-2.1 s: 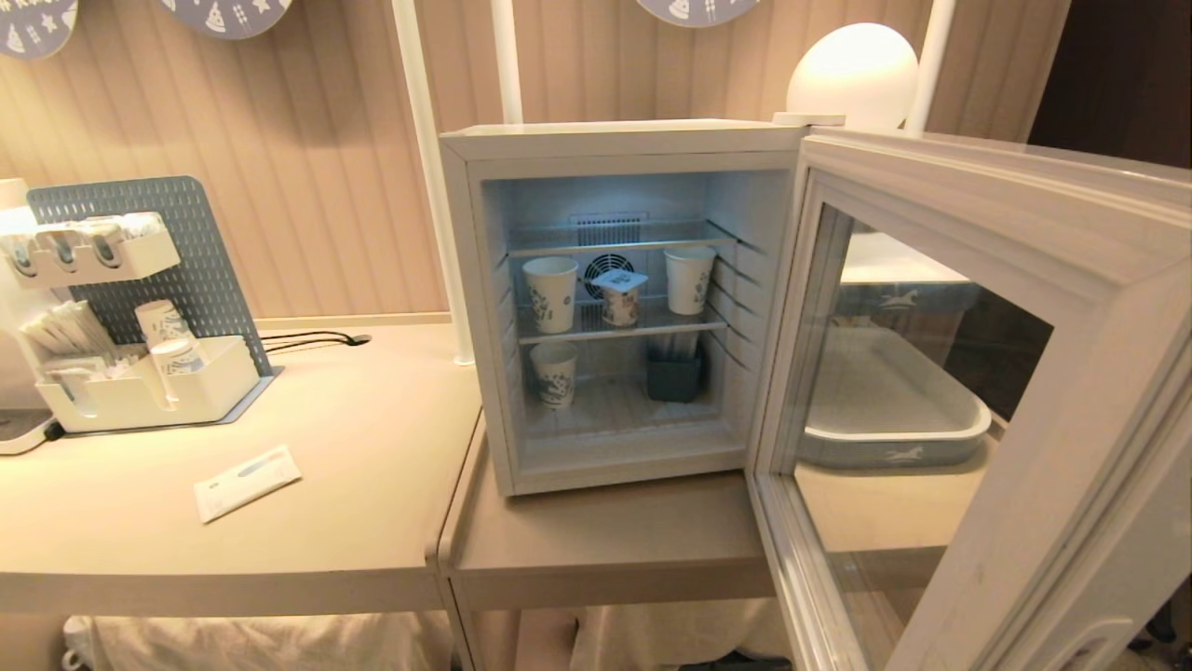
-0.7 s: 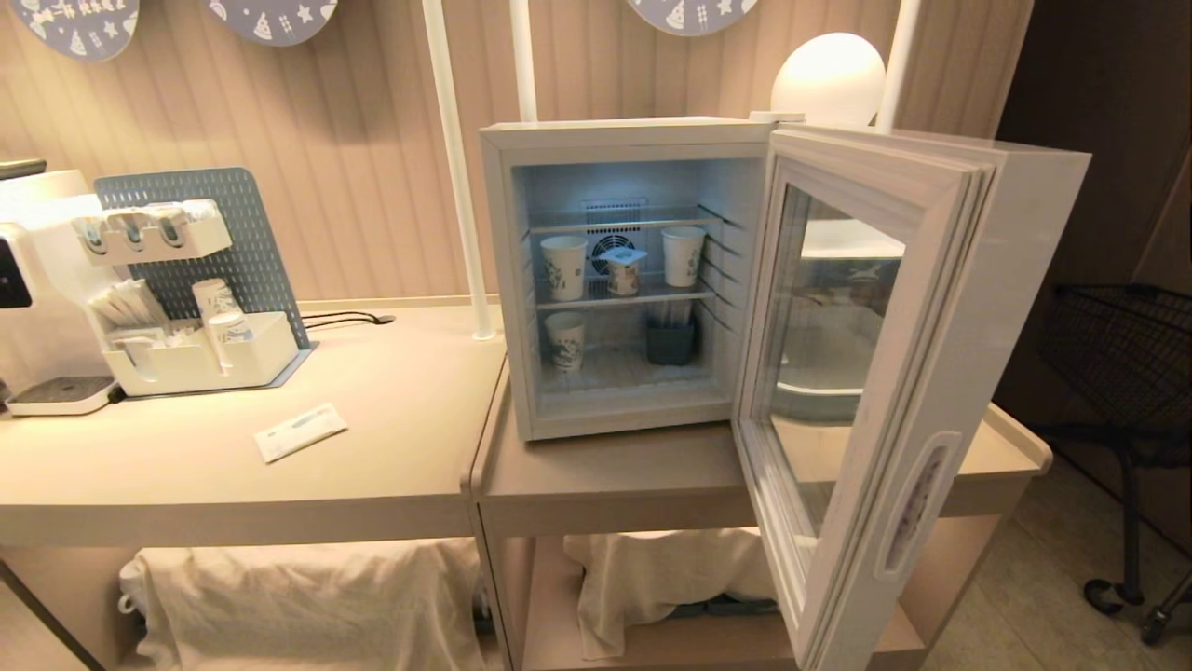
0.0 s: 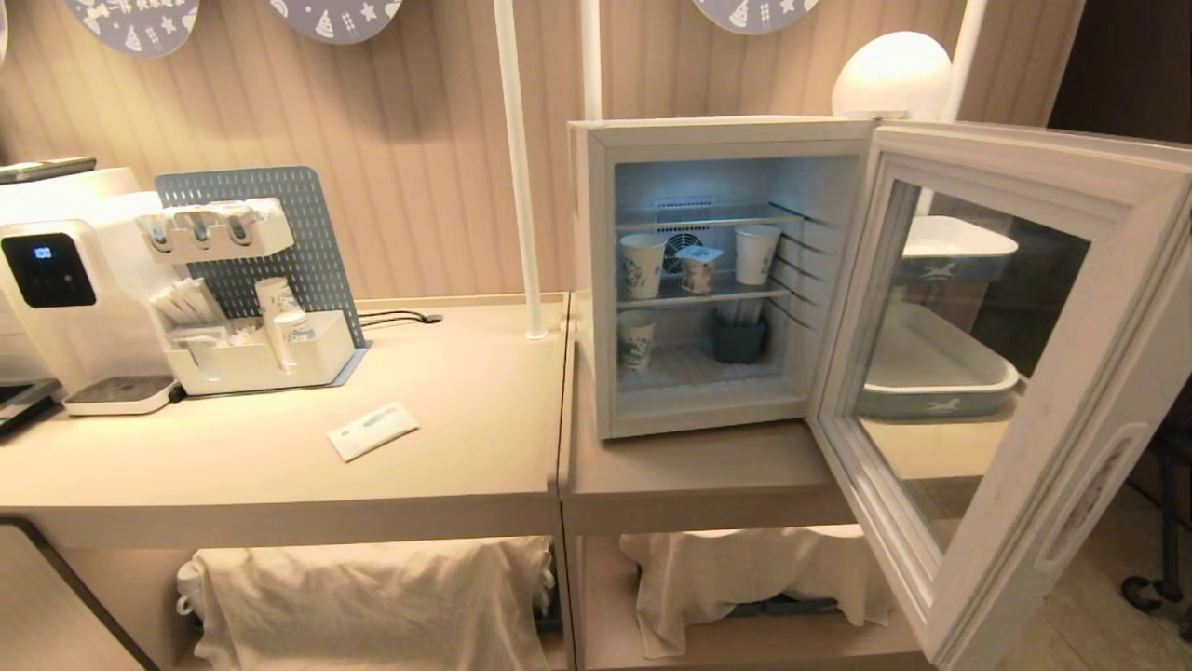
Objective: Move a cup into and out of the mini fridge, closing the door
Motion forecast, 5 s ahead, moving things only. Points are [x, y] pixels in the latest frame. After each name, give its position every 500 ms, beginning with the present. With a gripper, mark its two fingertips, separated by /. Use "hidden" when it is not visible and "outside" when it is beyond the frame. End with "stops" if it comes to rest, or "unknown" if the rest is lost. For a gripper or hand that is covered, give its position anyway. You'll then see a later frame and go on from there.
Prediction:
small sealed yogurt cup: [698, 268] [750, 267] [775, 269] [786, 280] [797, 287] [810, 287] [836, 285] [860, 285] stops
robot's right gripper: outside outside outside outside outside outside outside outside outside [1117, 422]/[1120, 421] [952, 373]/[954, 373]

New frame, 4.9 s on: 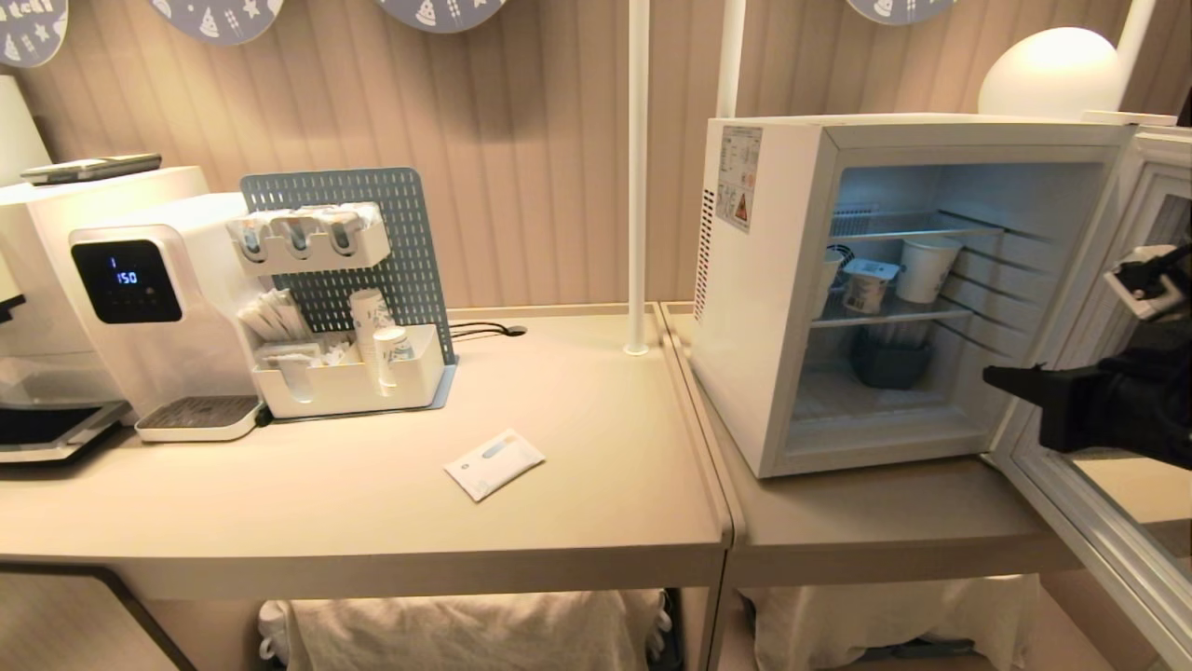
robot's right gripper: [980, 383]/[982, 383] [910, 342]/[931, 340] [870, 328]/[928, 326] [851, 312]/[920, 310] [835, 306]/[905, 305] [836, 302]/[904, 302] [829, 300]/[897, 300] [827, 303]/[894, 303] [828, 306]/[895, 306] [829, 307]/[897, 307] [842, 308]/[885, 308]

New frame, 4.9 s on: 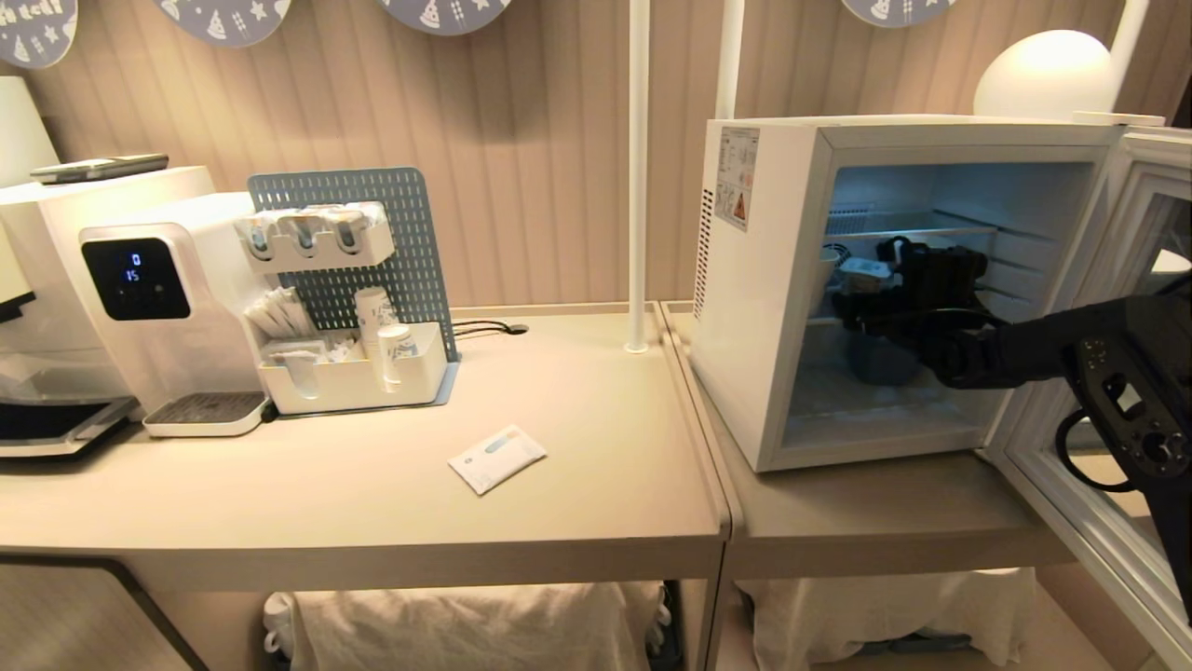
small sealed yogurt cup: [862, 285] [869, 285] [885, 289] [903, 291] [931, 286] [1042, 265] hidden hidden hidden hidden hidden
robot's right gripper: [836, 309]/[891, 309] [847, 308]/[879, 308] [851, 314]/[883, 314] [874, 312]/[907, 312] [890, 305]/[926, 305] [978, 287]/[1028, 289] outside outside outside outside outside

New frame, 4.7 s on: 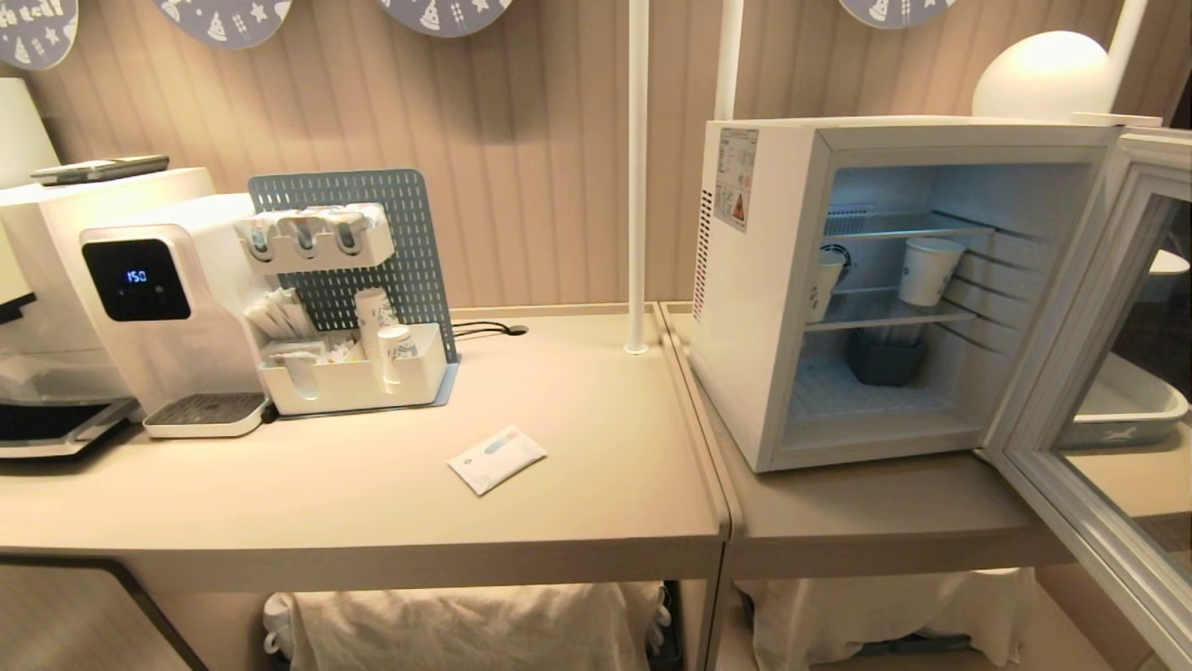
small sealed yogurt cup: hidden hidden hidden hidden hidden hidden hidden hidden [1047, 473] [935, 448] [871, 418]
robot's right gripper: outside outside outside outside outside outside outside [1155, 558]/outside [969, 503]/[1009, 498] [887, 455]/[921, 454] [842, 432]/[873, 431]

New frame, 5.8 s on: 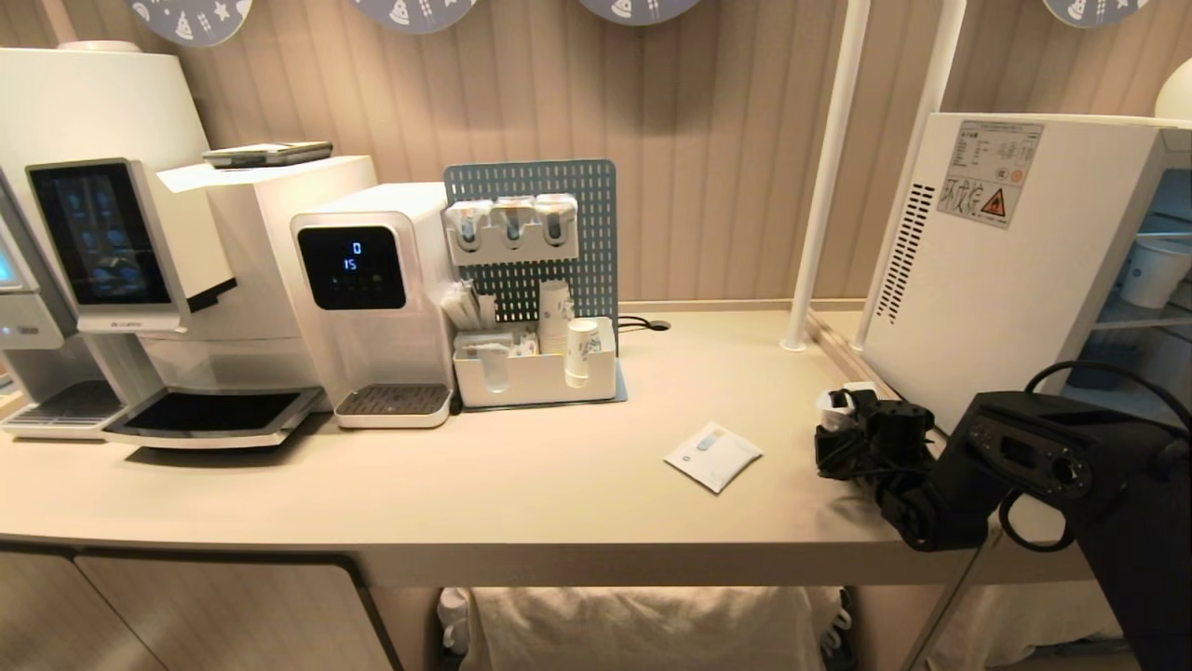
robot's right gripper: [823, 432]/[852, 429] [824, 438]/[852, 434] [821, 438]/[863, 433] [818, 440]/[875, 434] [853, 436]/[919, 432] [971, 436]/[973, 436] outside outside outside outside outside

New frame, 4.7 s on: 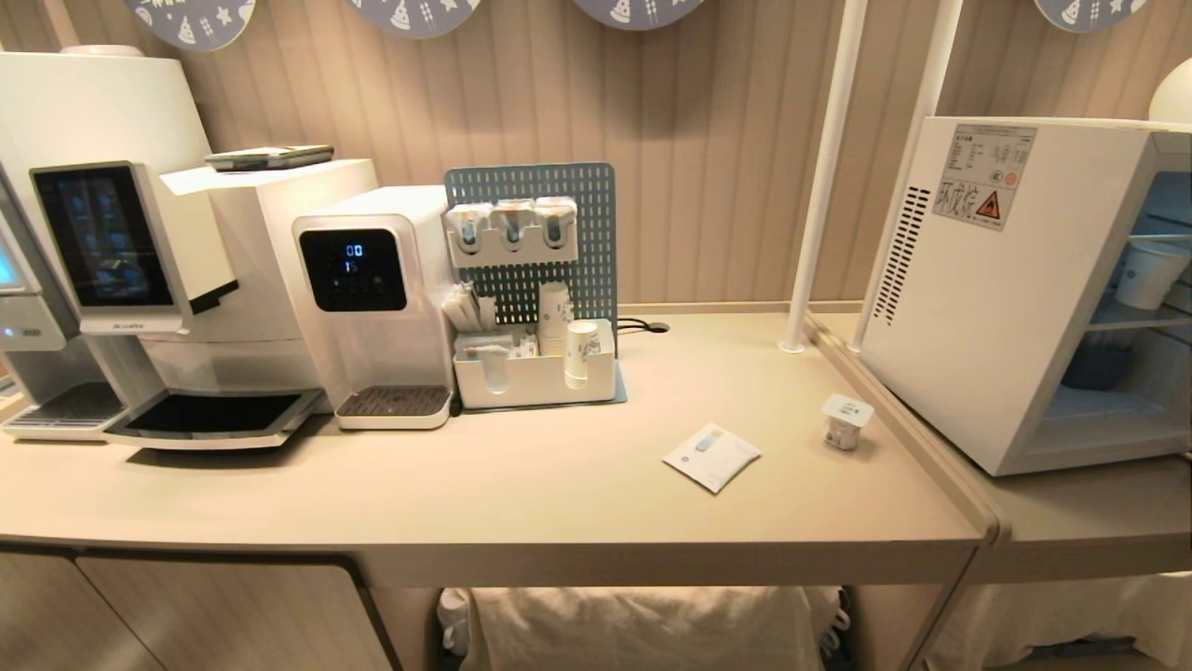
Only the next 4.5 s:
small sealed yogurt cup: [846, 421] [833, 409] [811, 406] [789, 403] [736, 404] [674, 404] [614, 407] [554, 409] [509, 411] [472, 413]

